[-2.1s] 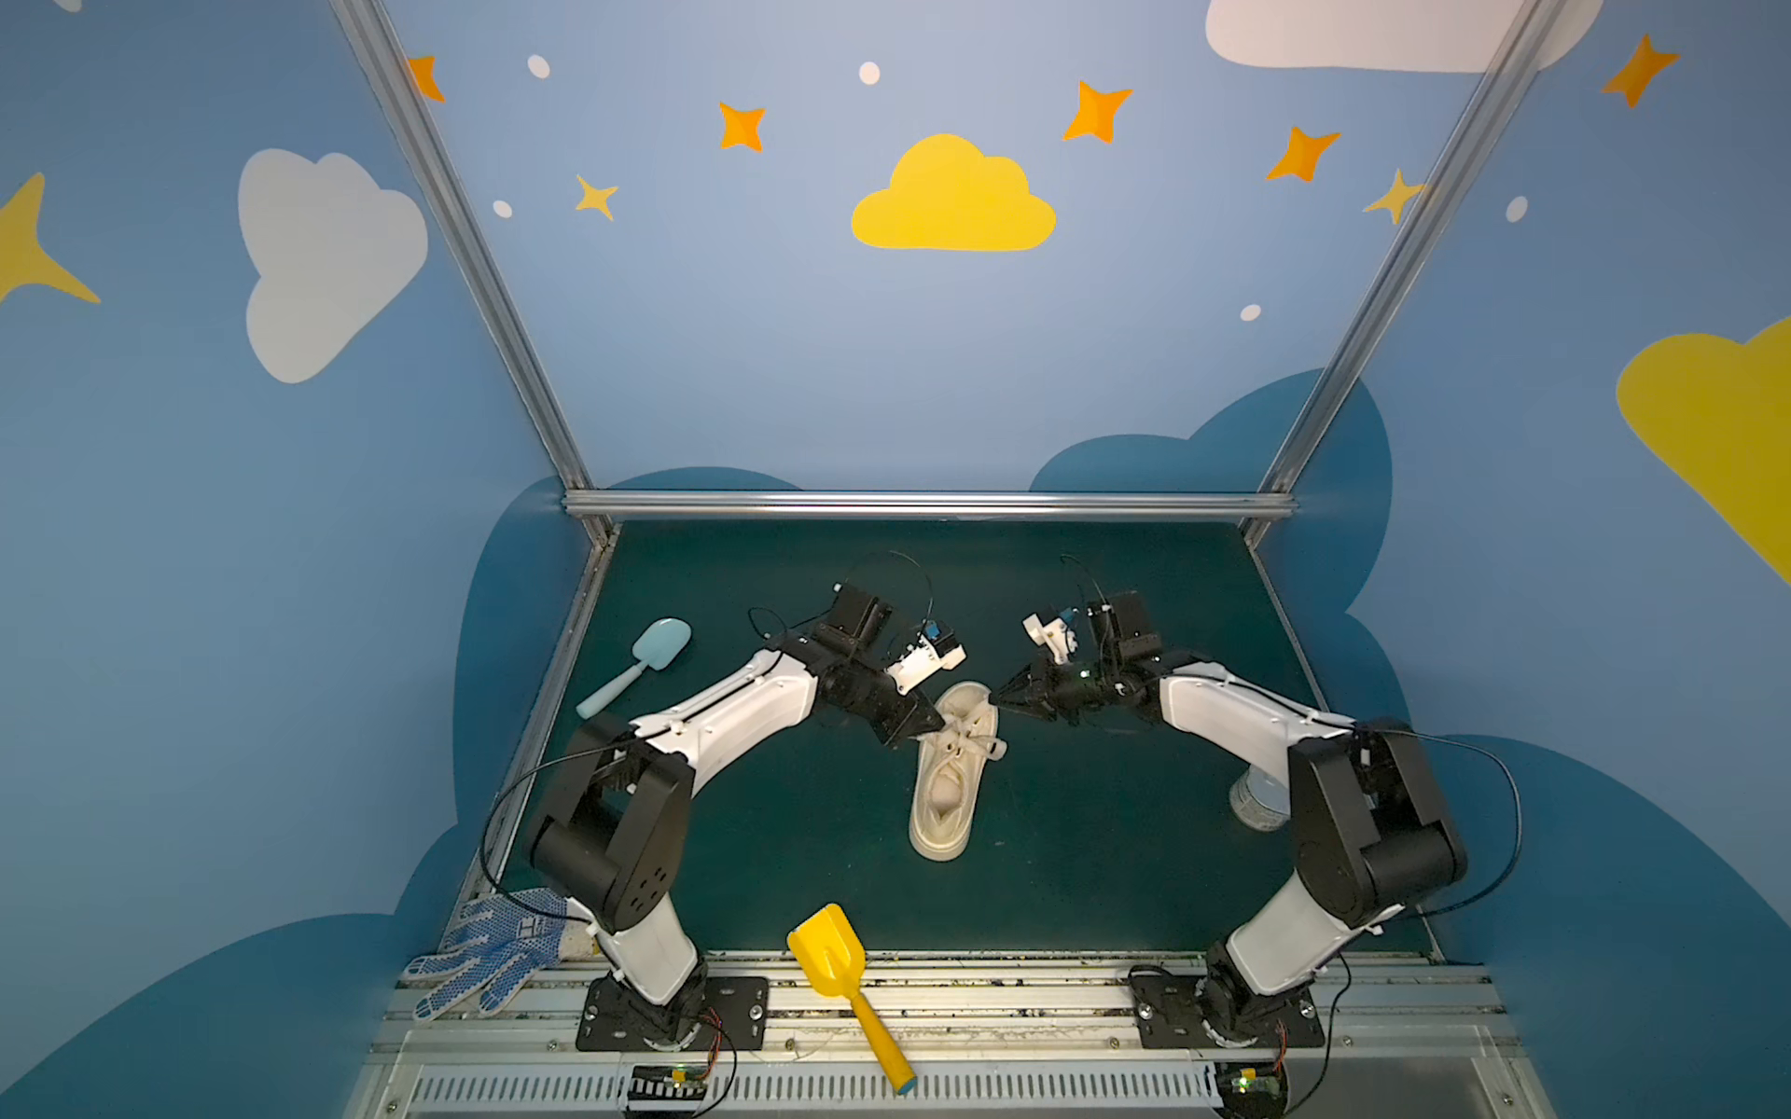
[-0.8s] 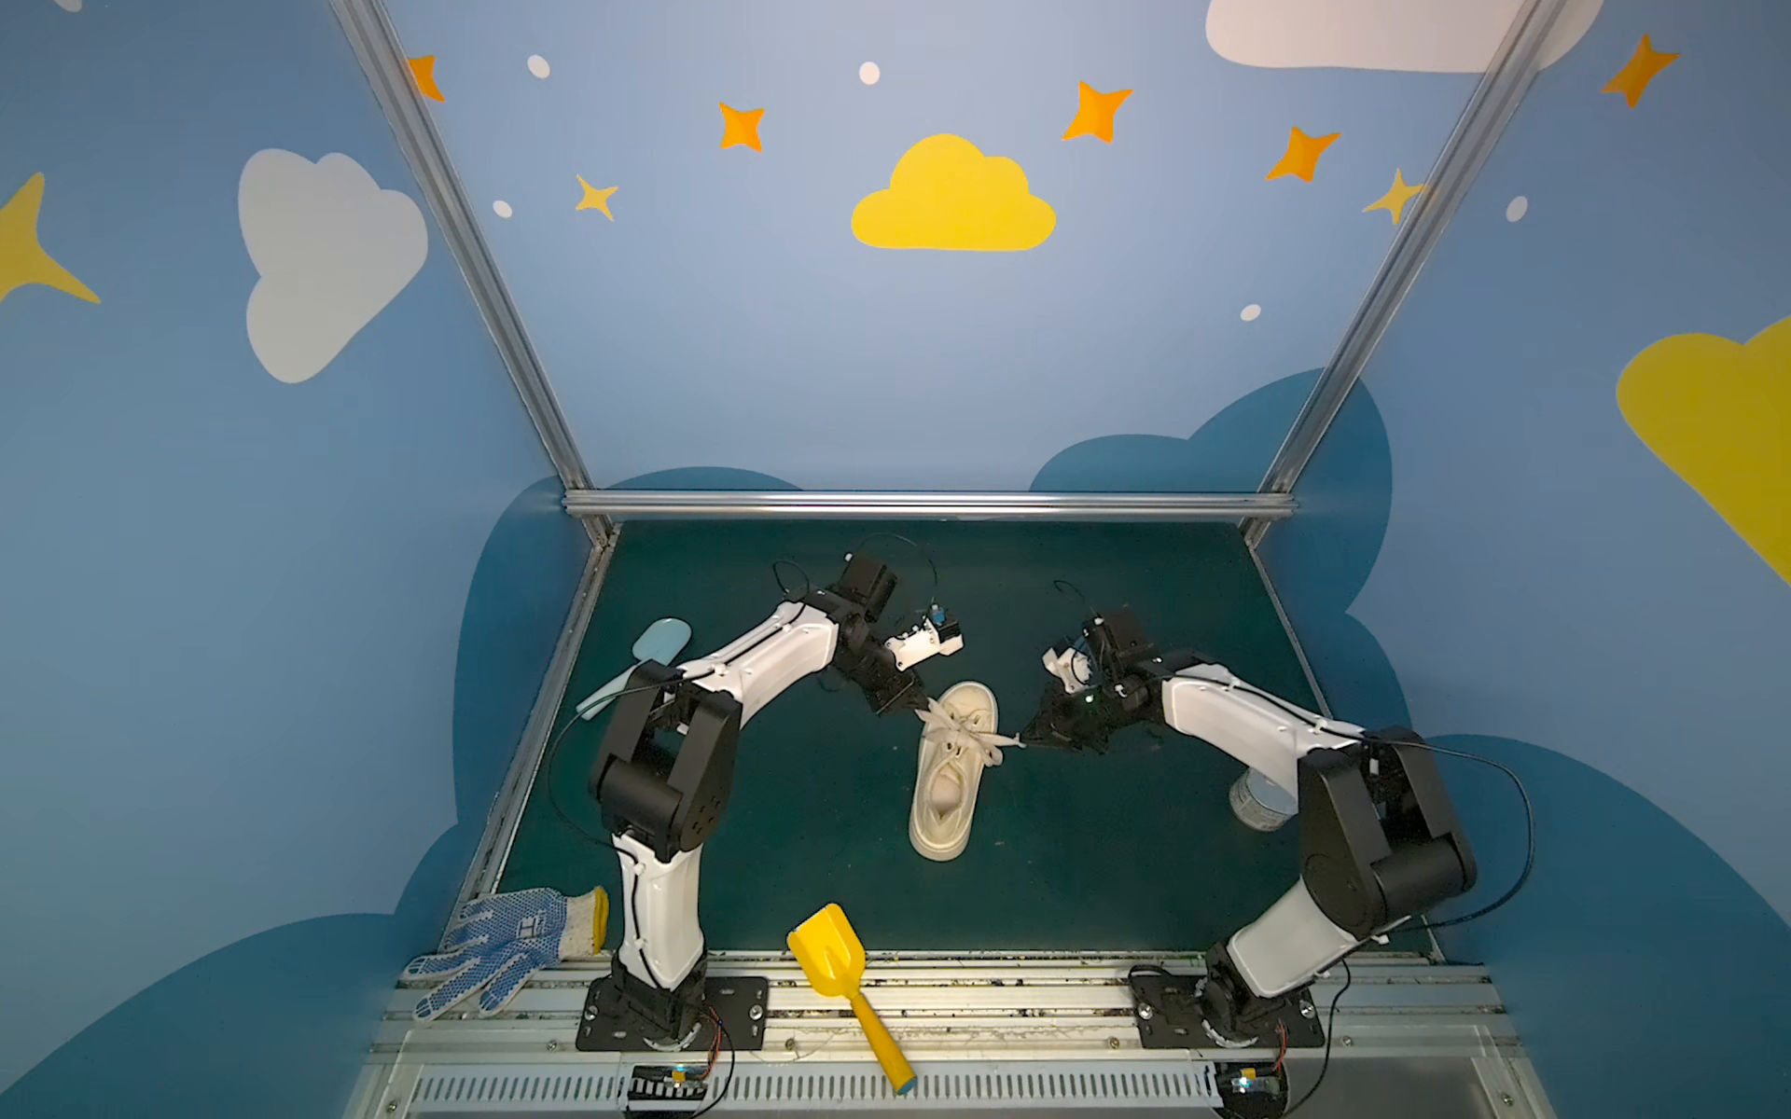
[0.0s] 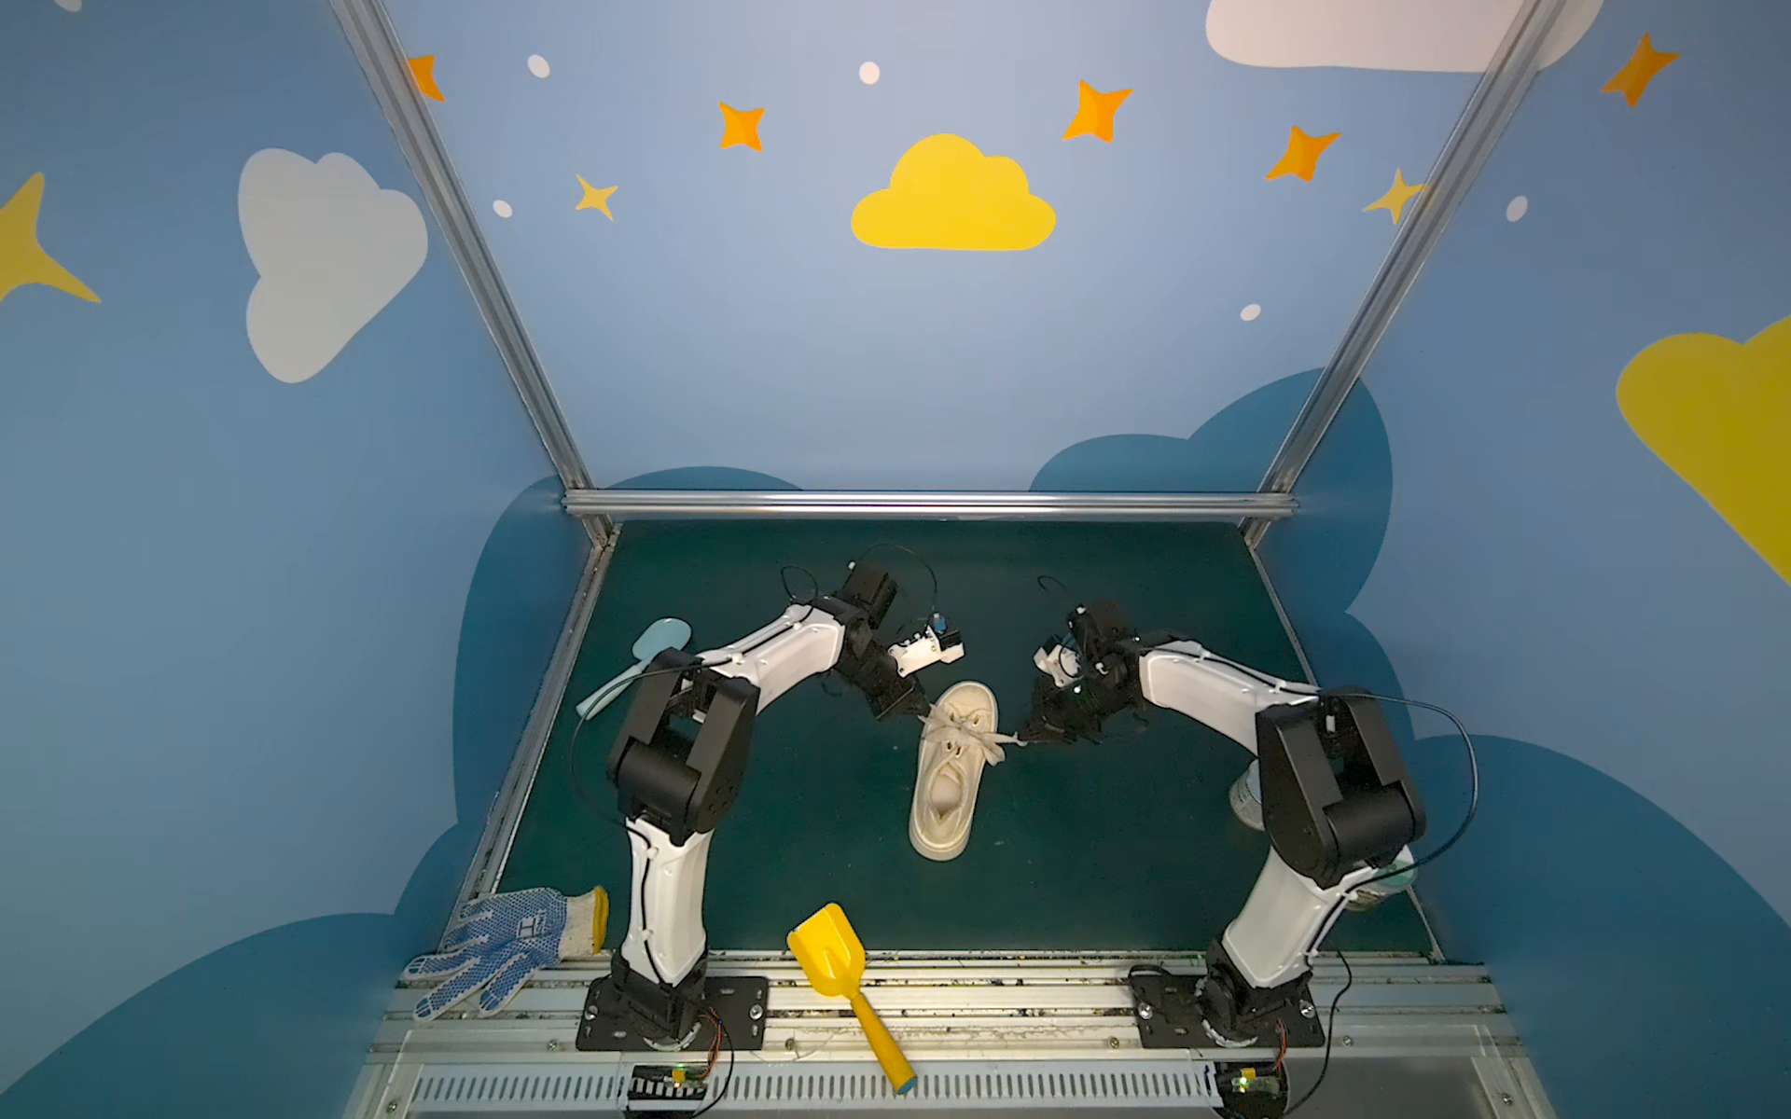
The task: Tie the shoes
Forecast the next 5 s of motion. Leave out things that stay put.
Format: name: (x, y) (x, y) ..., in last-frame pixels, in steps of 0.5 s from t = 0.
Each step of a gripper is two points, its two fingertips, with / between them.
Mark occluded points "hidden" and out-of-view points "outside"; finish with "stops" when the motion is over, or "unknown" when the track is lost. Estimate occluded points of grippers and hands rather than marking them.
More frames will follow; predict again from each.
right gripper: (1016, 733)/(1019, 739) (1009, 724)/(1021, 736) (1008, 726)/(1022, 740) (1001, 739)/(1015, 753) (977, 750)/(991, 761) (966, 739)/(979, 747) (975, 735)/(986, 745) (1002, 733)/(1013, 747) (993, 747)/(1004, 757) (1004, 755)/(1014, 763) (1014, 739)/(1021, 747)

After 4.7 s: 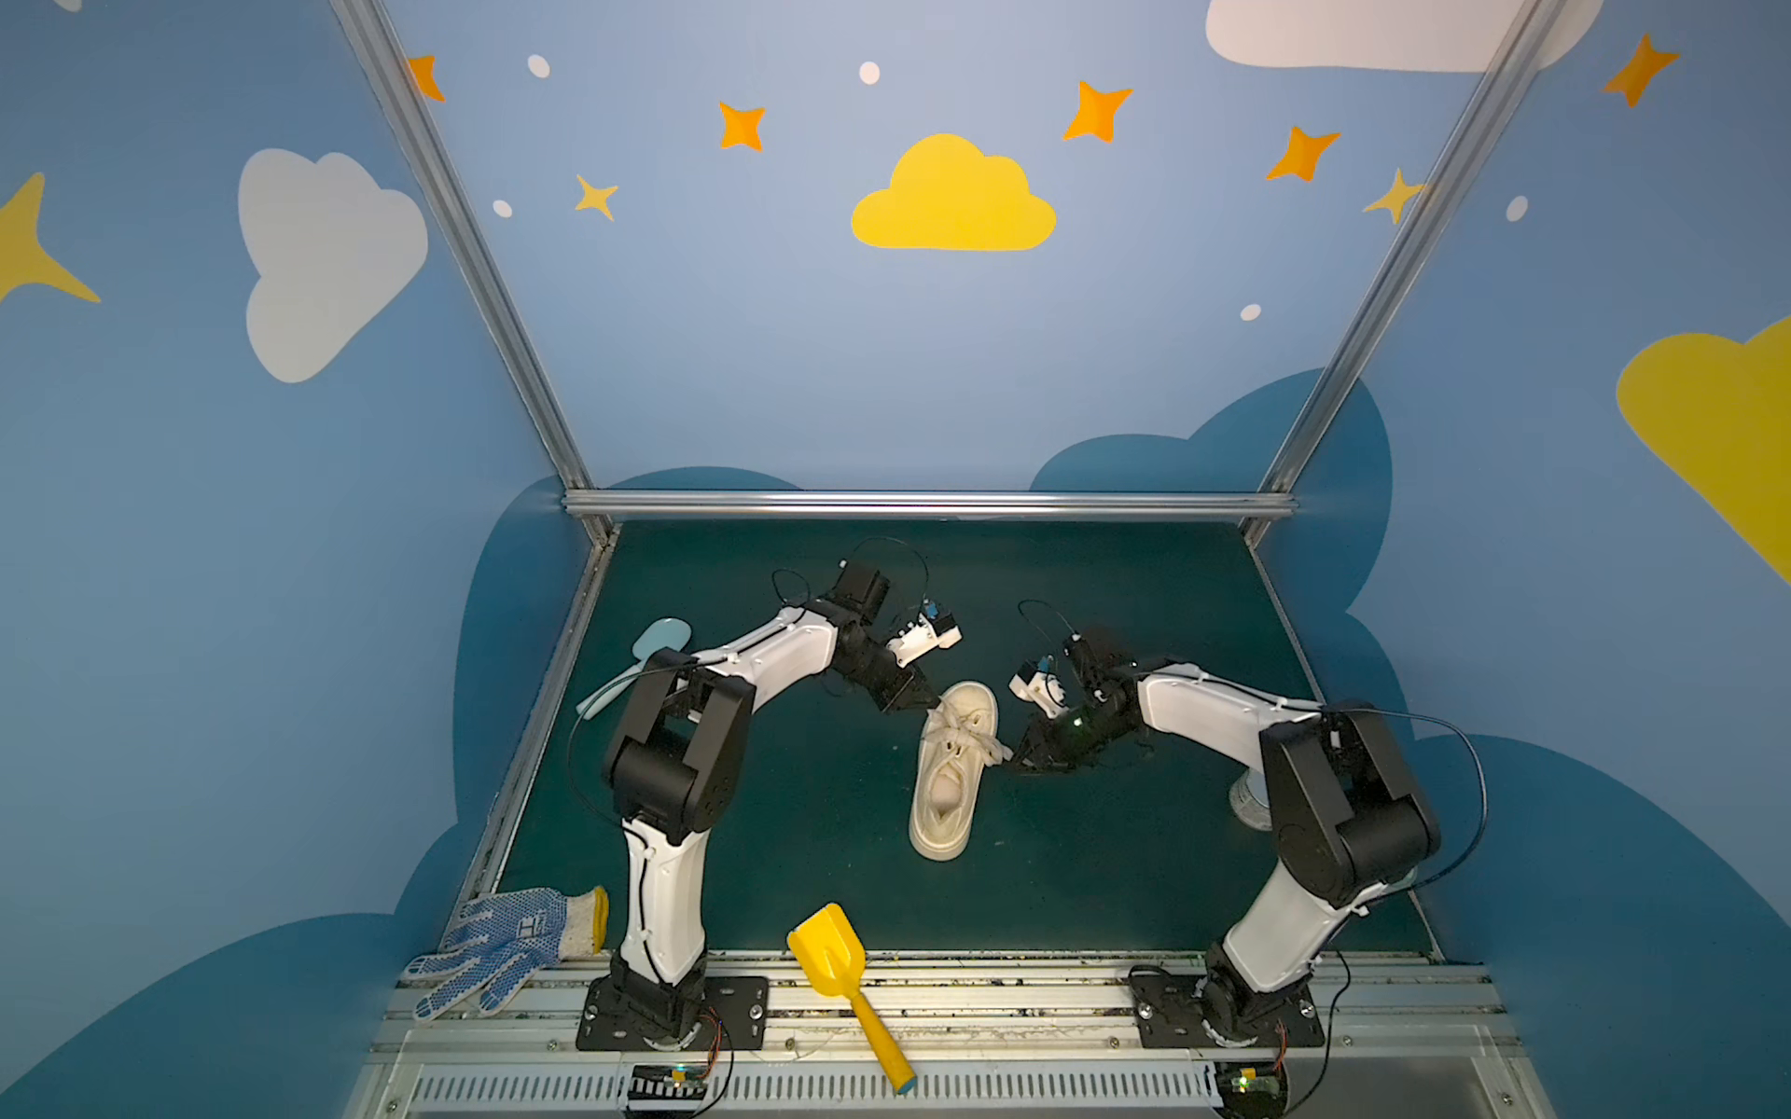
right gripper: (1013, 758)/(1021, 767) (1015, 727)/(1021, 733) (1014, 723)/(1020, 730) (993, 744)/(1005, 753) (987, 744)/(998, 753) (987, 742)/(999, 751) (996, 739)/(1007, 750) (990, 742)/(1001, 752) (983, 748)/(994, 756) (988, 753)/(998, 762) (999, 755)/(1007, 765)

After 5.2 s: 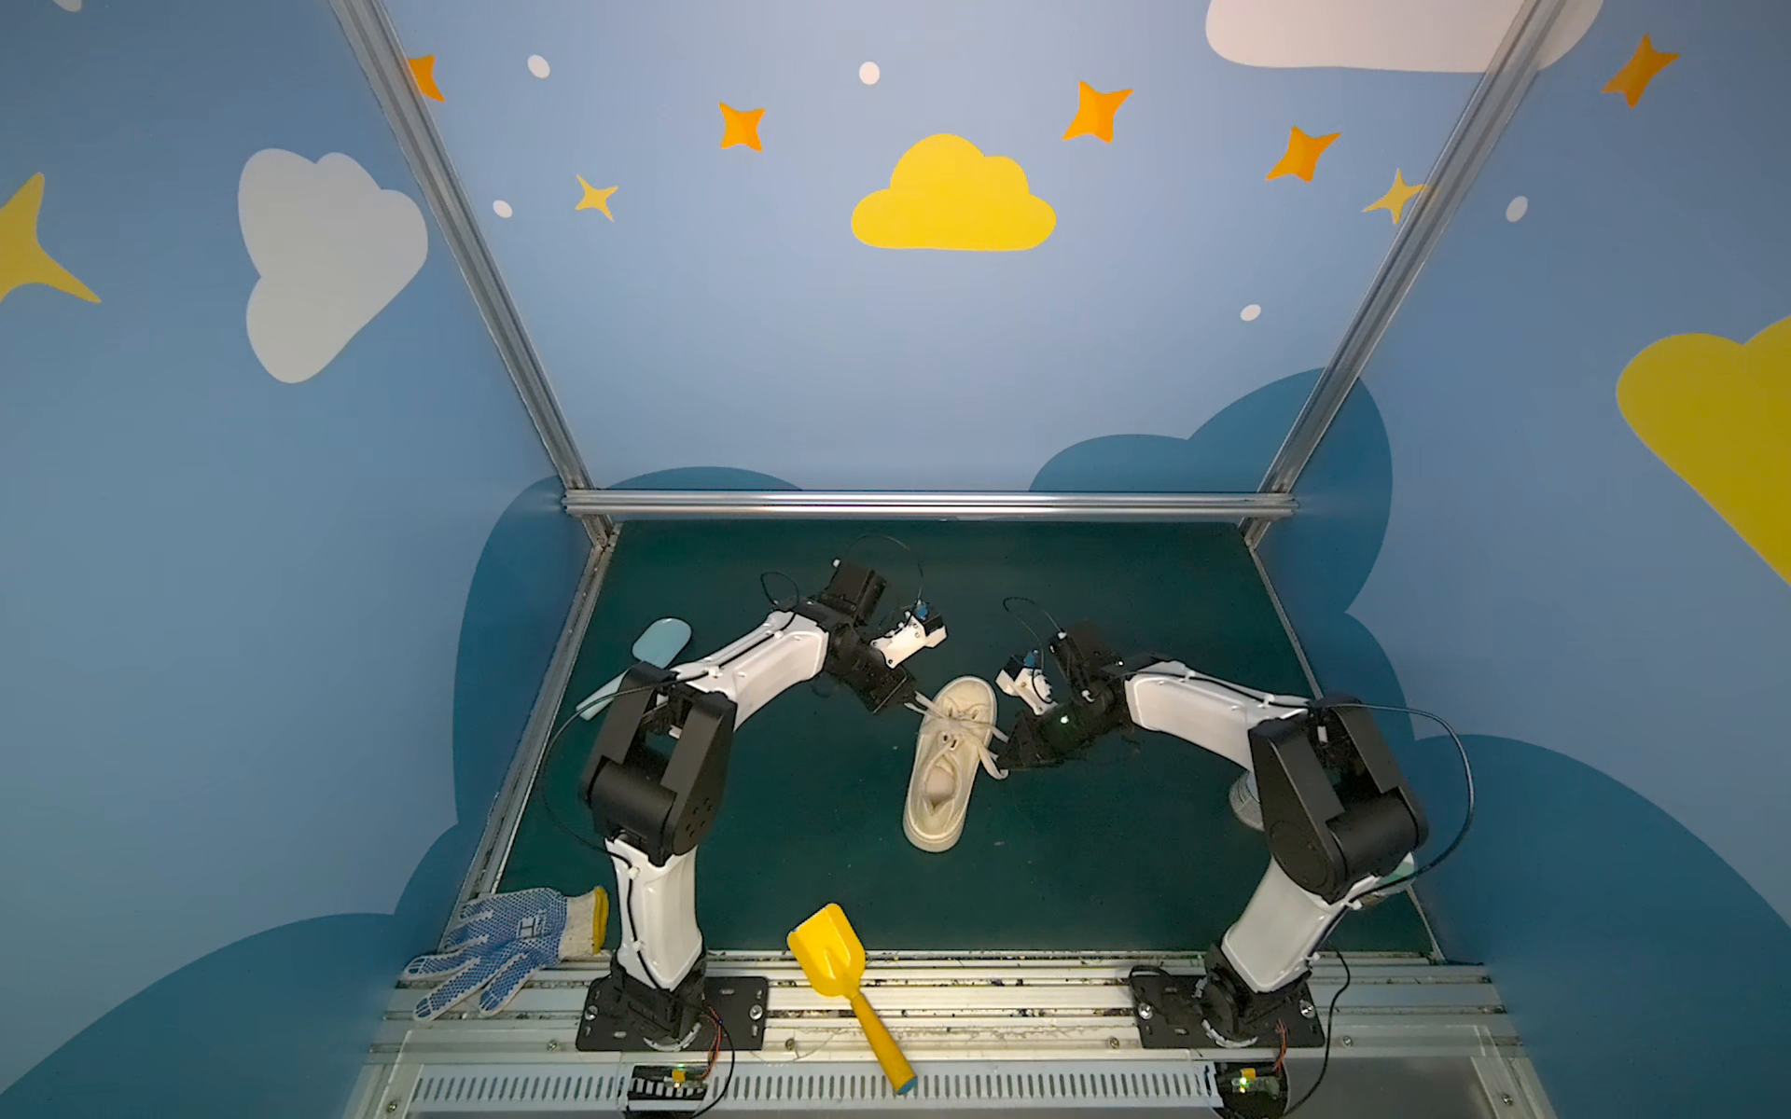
left gripper: (915, 697)/(912, 699) (912, 697)/(909, 699) (897, 681)/(891, 688) (882, 666)/(872, 676) (909, 671)/(899, 682) (964, 689)/(955, 700) (977, 691)/(970, 698) (971, 691)/(967, 695) (956, 689)/(954, 692) (941, 682)/(939, 685) (933, 679)/(930, 683)

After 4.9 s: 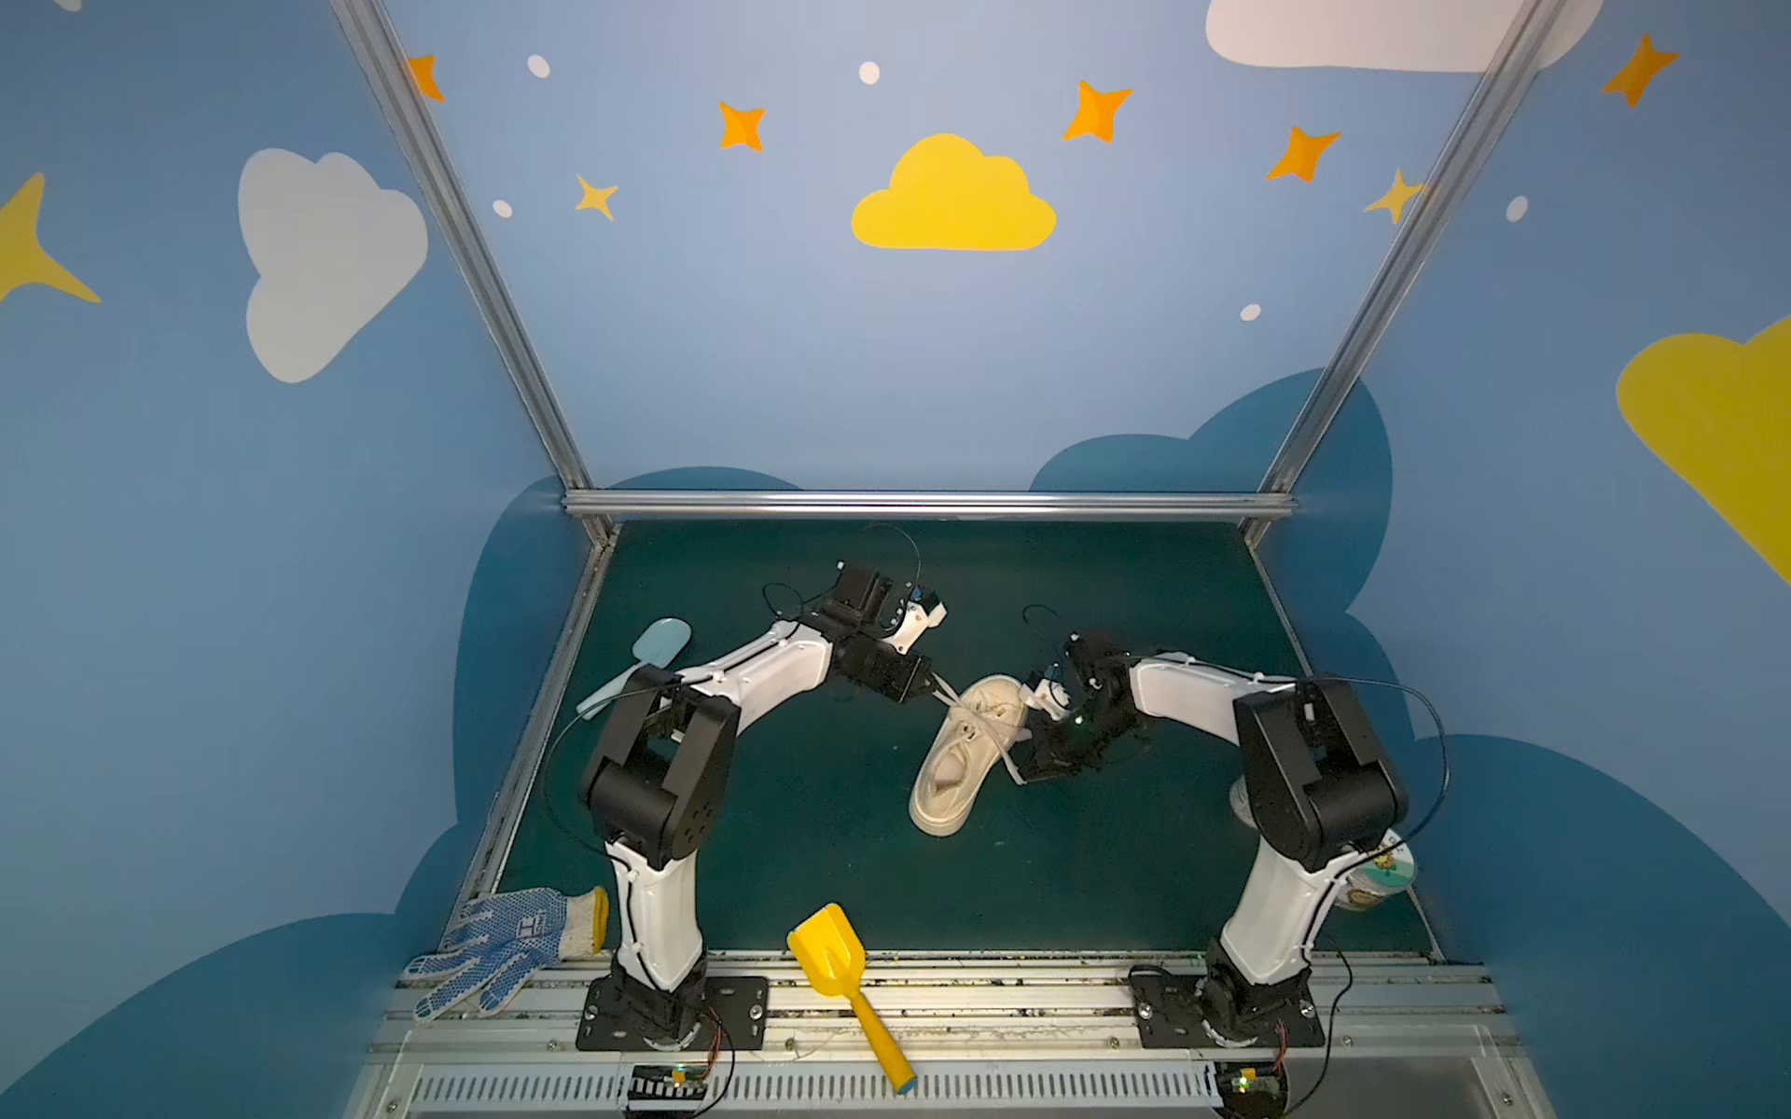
left gripper: (935, 680)/(932, 683) (926, 677)/(923, 683) (918, 677)/(916, 683) (926, 677)/(914, 689) (922, 697)/(908, 713) (934, 751)/(922, 766) (940, 775)/(932, 786) (957, 730)/(946, 744) (967, 728)/(955, 740) stops
right gripper: (1016, 769)/(1021, 775) (1019, 767)/(1024, 772) (1019, 763)/(1024, 768) (1014, 757)/(1024, 767) (1040, 749)/(1051, 764) (1047, 727)/(1060, 739) (1044, 727)/(1058, 741) (1035, 719)/(1049, 730) stops

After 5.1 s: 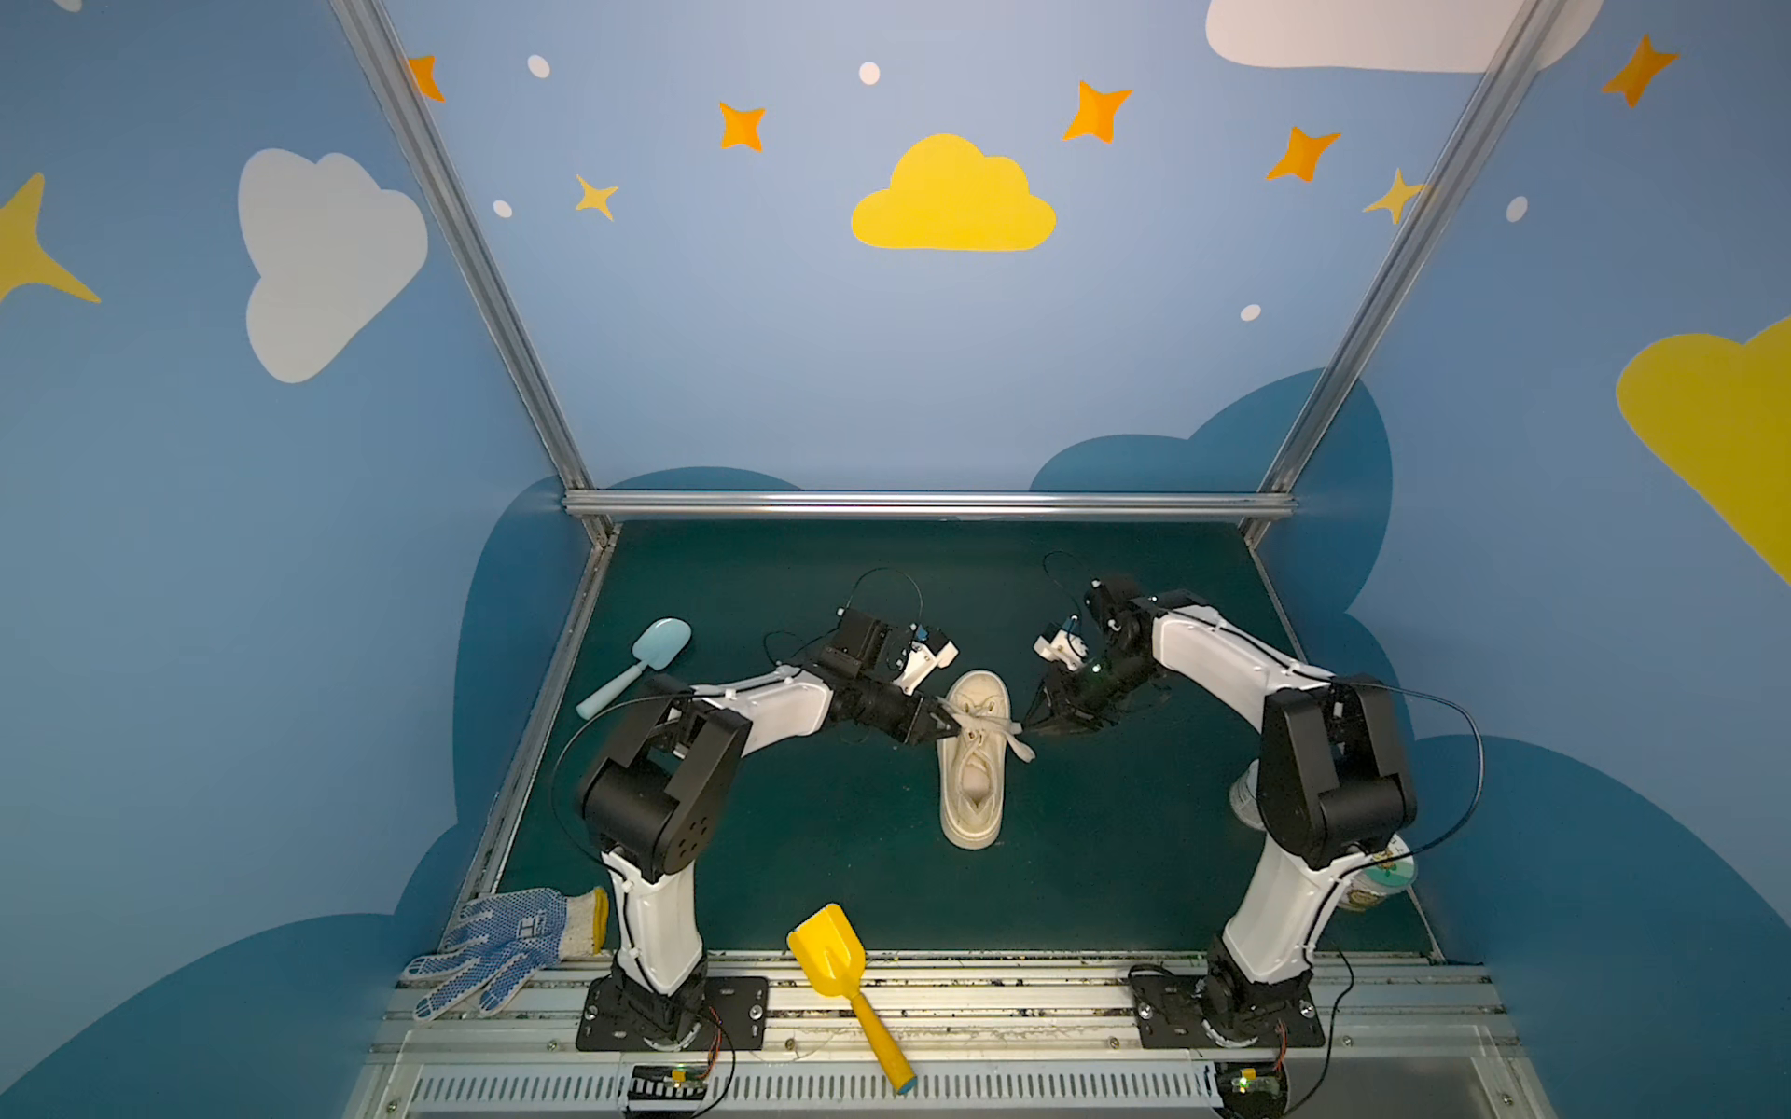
left gripper: (960, 727)/(957, 733) (954, 736)/(951, 741) (954, 736)/(951, 741) (948, 736)/(945, 741) (941, 736)/(938, 741) (935, 736)/(932, 741) (931, 738)/(926, 745) (931, 732)/(919, 749) (903, 716)/(886, 738) (879, 718)/(860, 745) (826, 712)/(813, 749)
right gripper: (1021, 719)/(1035, 730) (985, 711)/(999, 722) (971, 713)/(982, 722) (968, 717)/(978, 725) (965, 721)/(973, 727) (963, 725)/(968, 730) (963, 725)/(968, 730) (965, 722)/(971, 728) (978, 717)/(988, 725) (999, 697)/(1015, 710) (1066, 664)/(1082, 683)

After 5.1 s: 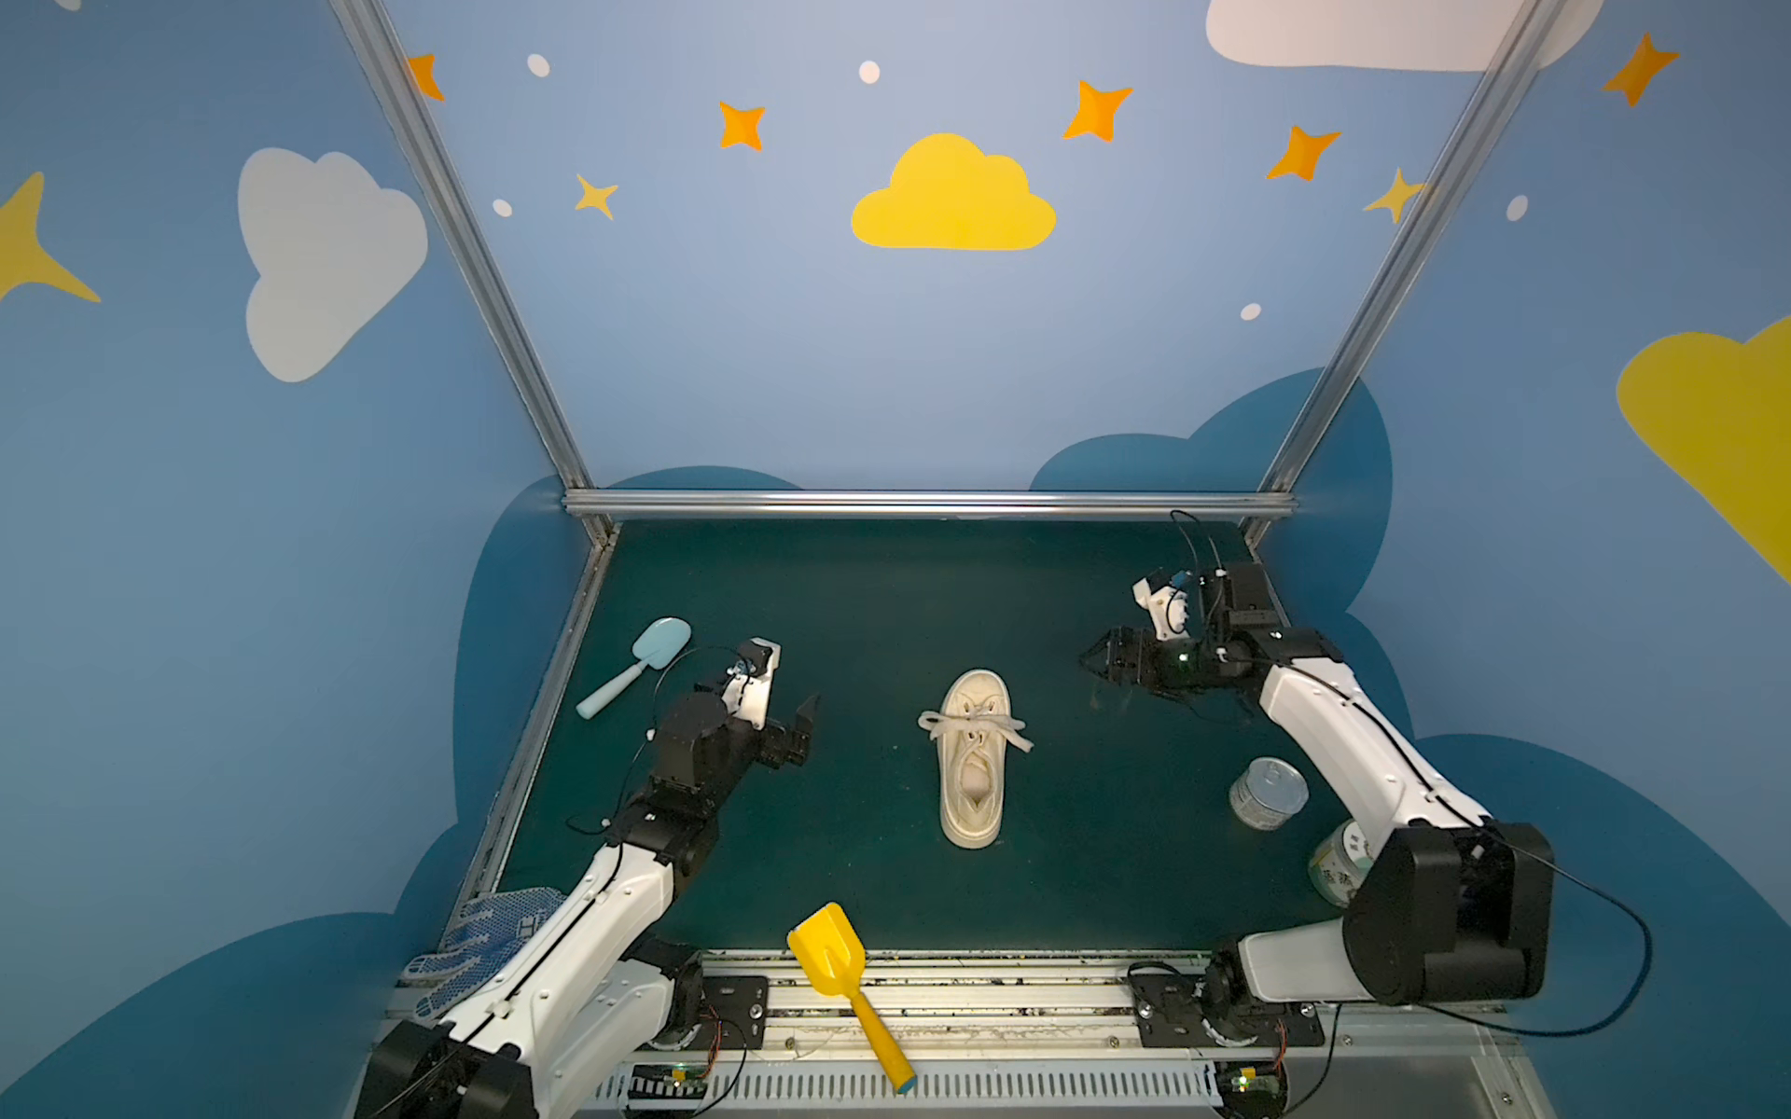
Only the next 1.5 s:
left gripper: (814, 711)/(803, 750) (775, 699)/(772, 736) (756, 711)/(756, 747) (758, 692)/(756, 726)
right gripper: (1080, 657)/(1097, 677) (1133, 694)/(1133, 730) (1153, 691)/(1150, 730) (1144, 682)/(1141, 718)

